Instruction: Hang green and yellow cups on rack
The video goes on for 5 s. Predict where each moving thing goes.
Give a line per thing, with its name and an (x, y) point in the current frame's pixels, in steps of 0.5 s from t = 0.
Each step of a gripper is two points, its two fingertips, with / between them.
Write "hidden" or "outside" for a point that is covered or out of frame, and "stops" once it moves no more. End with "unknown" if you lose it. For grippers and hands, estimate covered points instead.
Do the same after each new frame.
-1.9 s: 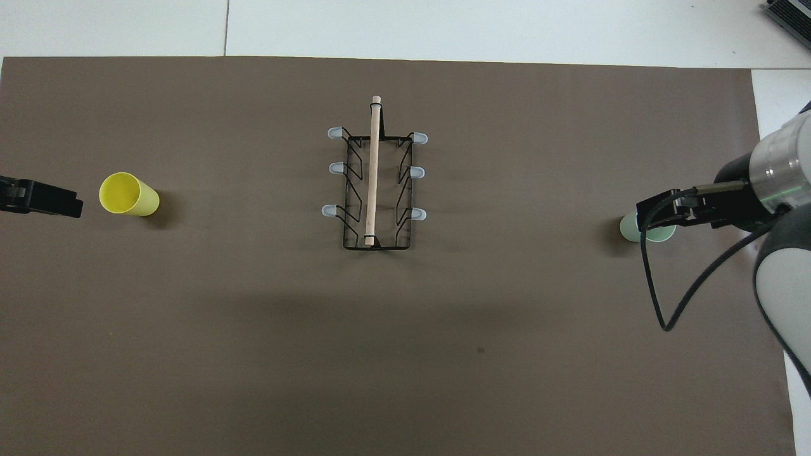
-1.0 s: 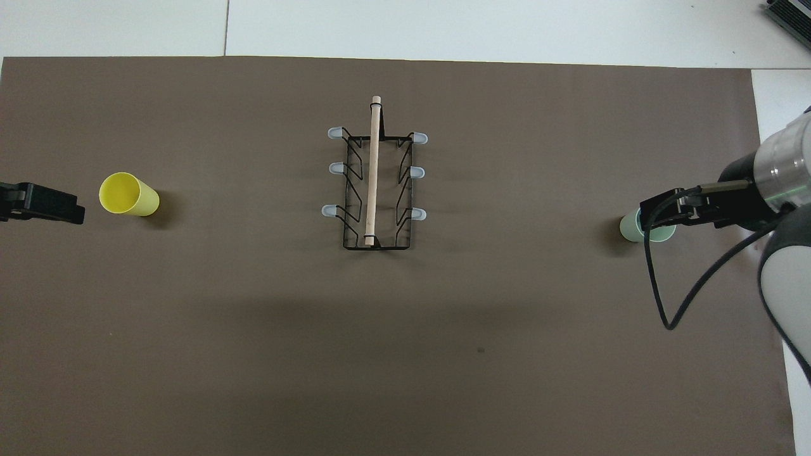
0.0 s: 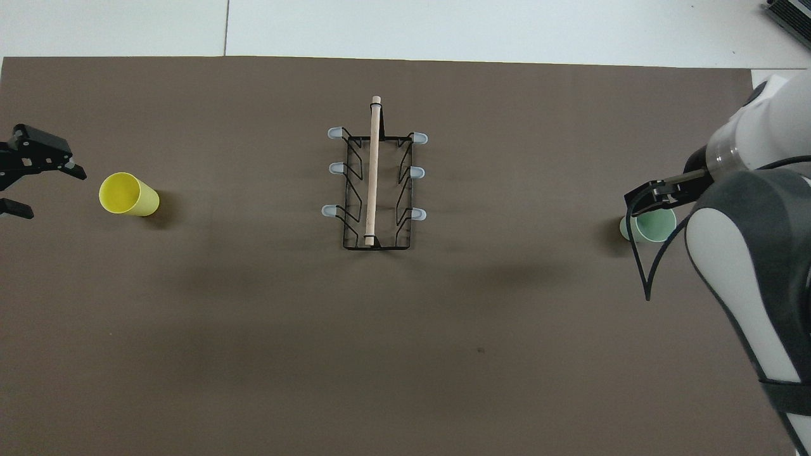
yellow cup: (129, 195) (129, 195) (129, 195) (129, 195) (130, 194) (135, 190) (141, 184) (129, 166) (110, 155) (124, 158) (197, 167)
robot's left gripper: (78, 174)/(28, 211) (74, 137)/(52, 189) (52, 127)/(49, 177) (77, 150)/(81, 194) (105, 182)/(114, 222) (132, 178)/(149, 215) (142, 168)/(159, 204) (137, 151)/(150, 182) (110, 132)/(116, 169) (127, 132)/(116, 169) (208, 145)/(181, 173)
robot's right gripper: (698, 198)/(637, 209) (655, 191)/(606, 219) (683, 190)/(664, 239) (670, 191)/(668, 241) (634, 193)/(640, 238) (613, 196)/(619, 240) (611, 204)/(619, 247) (627, 201)/(641, 242) (630, 199)/(648, 239) (637, 206)/(649, 233) (636, 199)/(648, 227)

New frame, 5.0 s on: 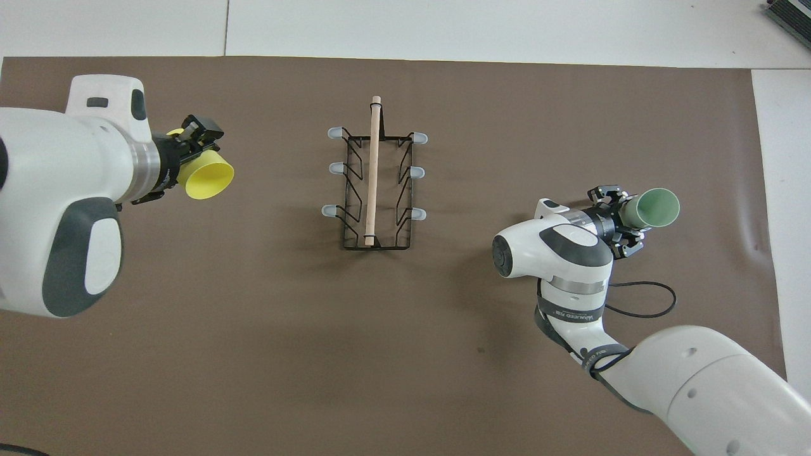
yellow cup: (200, 167) (269, 174) (304, 187) (300, 183) (310, 178) (329, 200) (335, 214) stops
pale green cup: (650, 210) hidden (630, 203) (596, 193) (565, 192) (488, 200) (442, 211) (432, 201) (415, 205) (409, 212) (409, 214)
robot's left gripper: (212, 144)/(184, 173) (288, 154)/(257, 172) (326, 176)/(295, 187) (319, 169)/(287, 179) (327, 164)/(296, 174) (347, 185)/(315, 194) (349, 199)/(314, 208) (340, 207)/(290, 219) (268, 203)/(211, 205) (139, 214)/(73, 204) (104, 200)/(32, 191)
robot's right gripper: (636, 198)/(648, 226) (649, 182)/(654, 215) (625, 200)/(618, 232) (584, 173)/(574, 207) (554, 170)/(542, 208) (484, 171)/(463, 207) (441, 185)/(417, 216) (431, 176)/(406, 207) (410, 184)/(386, 213) (406, 188)/(384, 217) (411, 192)/(391, 219)

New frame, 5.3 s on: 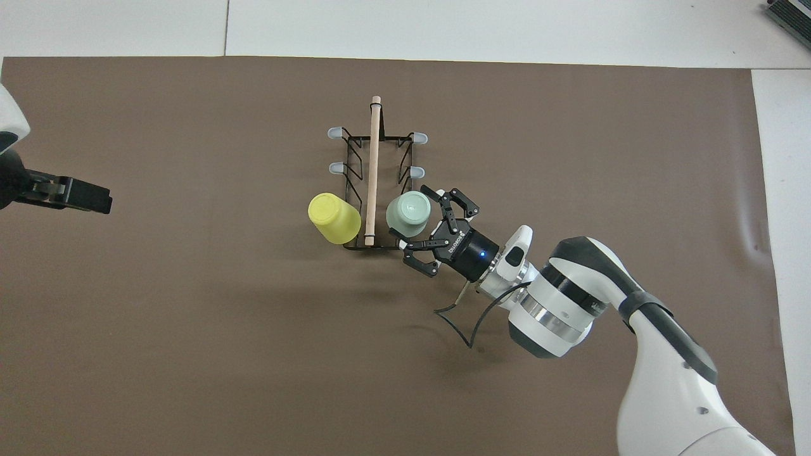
robot's right gripper: (420, 189)/(392, 228) (426, 193)/(397, 230) (456, 188)/(426, 225) (498, 168)/(474, 213) (552, 152)/(536, 202) (576, 175)/(563, 228) (630, 224)/(602, 266) (694, 247)/(649, 284) (710, 231)/(662, 267) (723, 228)/(667, 256) (705, 232)/(646, 256)

